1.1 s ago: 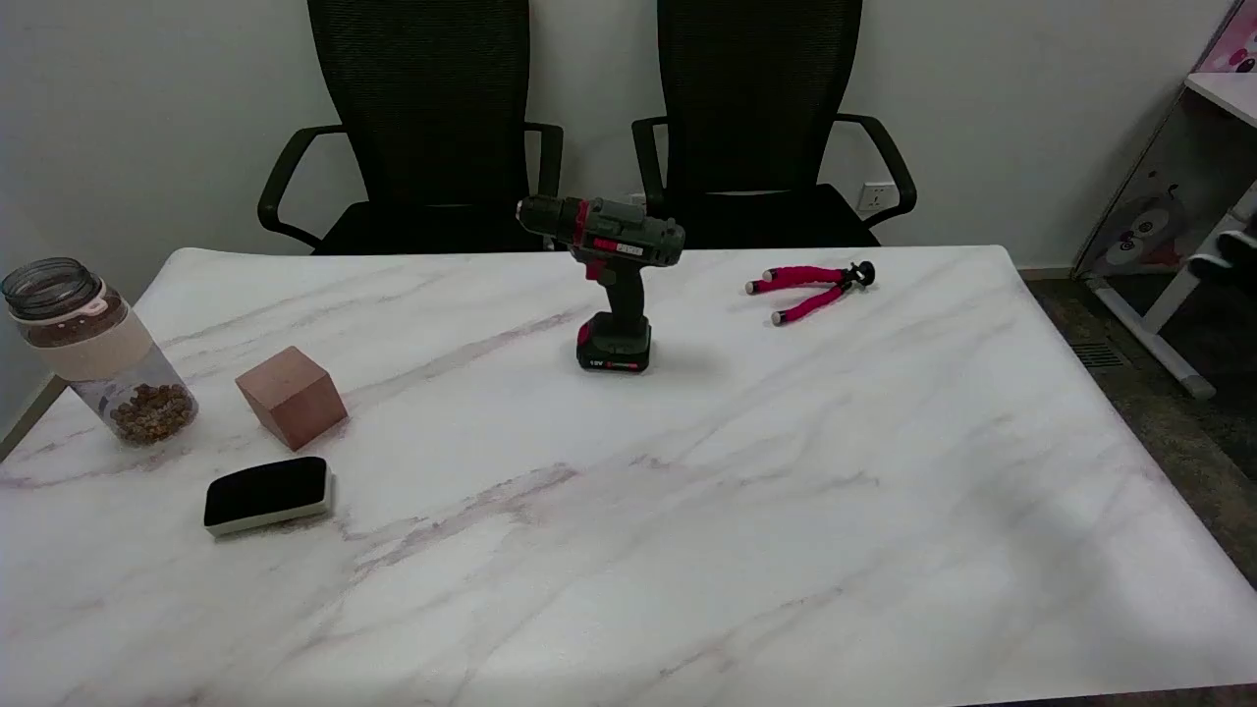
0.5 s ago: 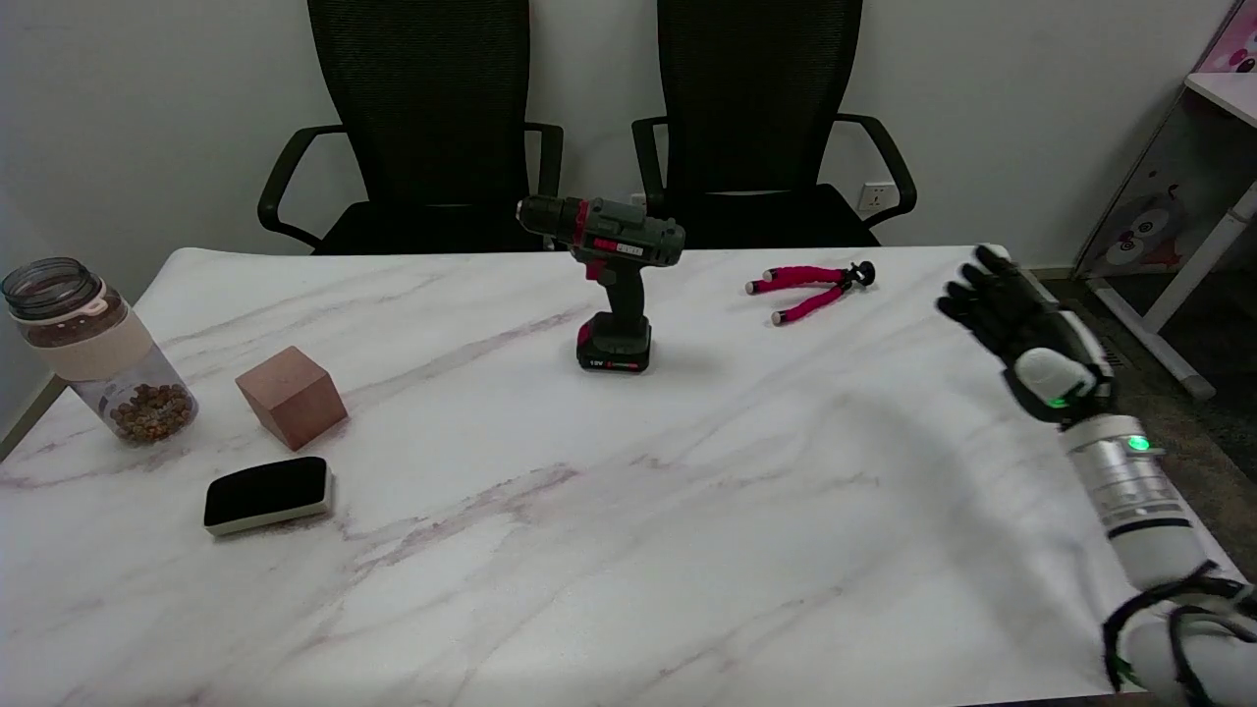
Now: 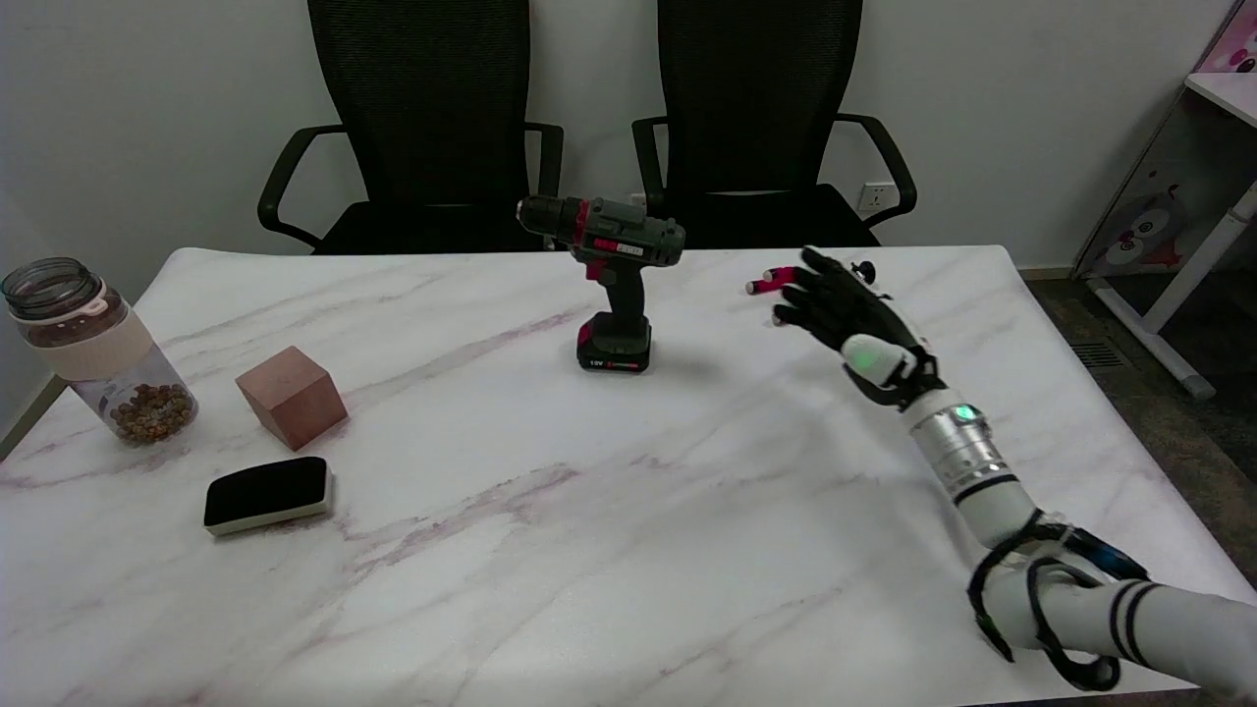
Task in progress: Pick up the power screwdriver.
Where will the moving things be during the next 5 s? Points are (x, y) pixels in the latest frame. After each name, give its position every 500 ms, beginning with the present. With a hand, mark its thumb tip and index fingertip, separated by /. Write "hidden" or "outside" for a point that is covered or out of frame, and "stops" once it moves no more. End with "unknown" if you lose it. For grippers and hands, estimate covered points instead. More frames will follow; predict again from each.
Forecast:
dark green and red power screwdriver: (611, 275) (611, 275) (611, 275) (611, 275) (611, 275) (611, 275) (611, 277) (612, 275) (623, 273) (635, 270) (636, 259)
five-fingered robot hand: (846, 346)/(805, 251) (748, 331)/(715, 232) (701, 320)/(672, 225) (669, 313)/(645, 226) (636, 310)/(617, 230) (602, 307)/(591, 235) (579, 300)/(572, 240) (573, 287)/(573, 248) (586, 277)/(586, 255) (597, 268)/(597, 250) (594, 257)/(597, 239)

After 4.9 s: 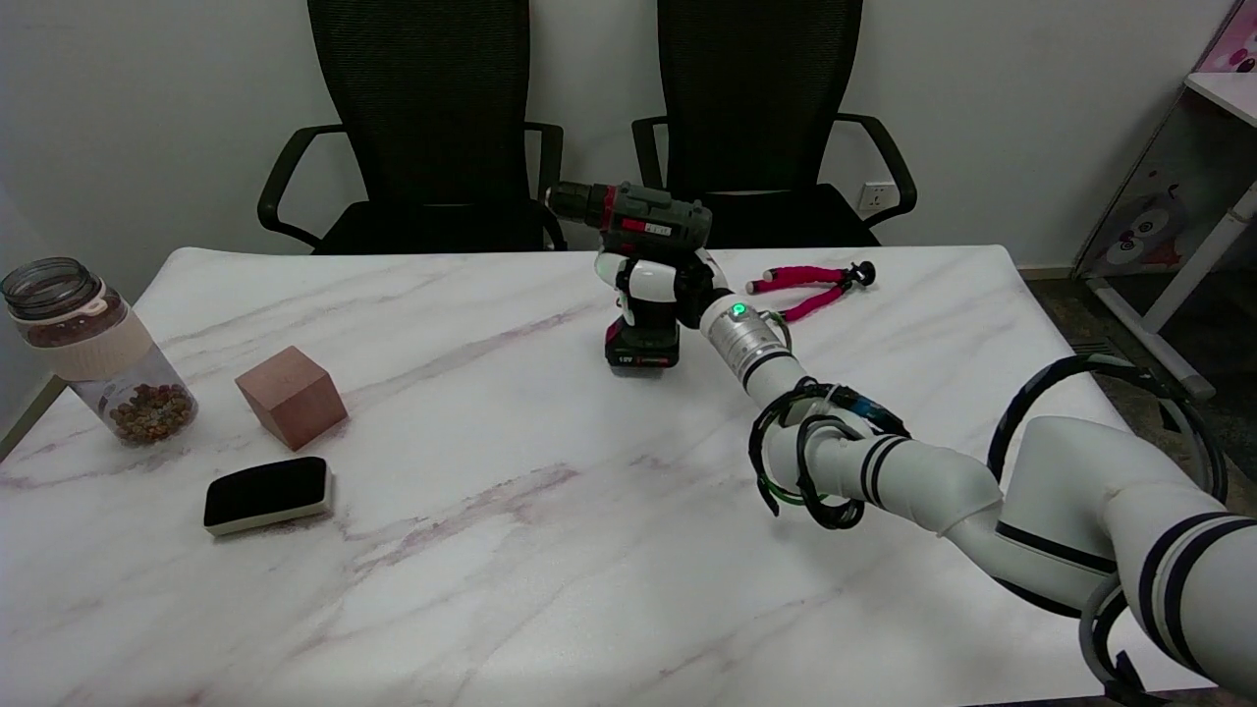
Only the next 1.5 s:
dark green and red power screwdriver: (638, 265) (628, 226) (622, 166) (621, 120)
five-fingered robot hand: (597, 263)/(599, 245) (584, 225)/(589, 207) (572, 169)/(581, 147) (566, 126)/(577, 100)

